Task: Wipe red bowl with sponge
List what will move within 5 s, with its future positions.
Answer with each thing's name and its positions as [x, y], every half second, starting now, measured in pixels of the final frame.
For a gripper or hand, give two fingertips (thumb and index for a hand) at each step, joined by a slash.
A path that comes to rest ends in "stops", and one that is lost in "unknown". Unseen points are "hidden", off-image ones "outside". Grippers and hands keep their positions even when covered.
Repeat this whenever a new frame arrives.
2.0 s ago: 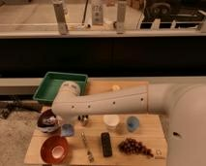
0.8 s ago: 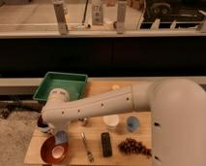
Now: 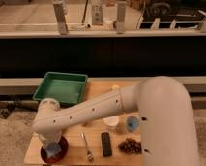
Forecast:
blue sponge: [53, 150] [57, 150] [57, 147] [54, 150] [52, 153] [57, 150] [64, 145] [55, 146] [52, 150] [59, 149] [66, 150]
red bowl: [54, 150] [54, 150] [55, 147] [56, 147] [57, 147] [58, 147] [60, 148] [62, 144] [63, 146] [67, 148] [70, 149]
robot's right gripper: [51, 142]/[49, 143] [55, 142]/[54, 143] [55, 140]/[54, 141] [48, 142]/[46, 143] [46, 147]/[45, 147] [58, 144]/[56, 145] [61, 138]/[60, 139] [52, 138]/[51, 139] [48, 143]/[47, 144] [56, 143]/[55, 144] [63, 141]/[62, 142]

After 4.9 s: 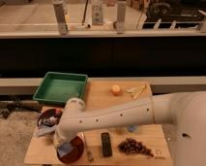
blue sponge: [65, 149] [69, 152] [74, 152] [72, 148] [67, 148] [66, 155] [74, 156] [75, 154] [76, 151] stops
red bowl: [70, 149] [70, 150] [71, 150] [72, 149] [72, 147] [72, 152] stops
human hand on the left: outside outside outside outside [97, 26]/[93, 27] [95, 28]/[90, 28] [90, 28]/[86, 28] [94, 28]/[90, 28] [99, 28]/[94, 29] outside outside
robot's right gripper: [62, 141]/[61, 142] [67, 144]/[65, 144] [71, 145]/[70, 146] [71, 140]/[69, 141] [63, 141]/[62, 142] [64, 148]/[63, 149] [72, 148]/[70, 149] [75, 145]/[74, 146] [73, 144]/[71, 144] stops

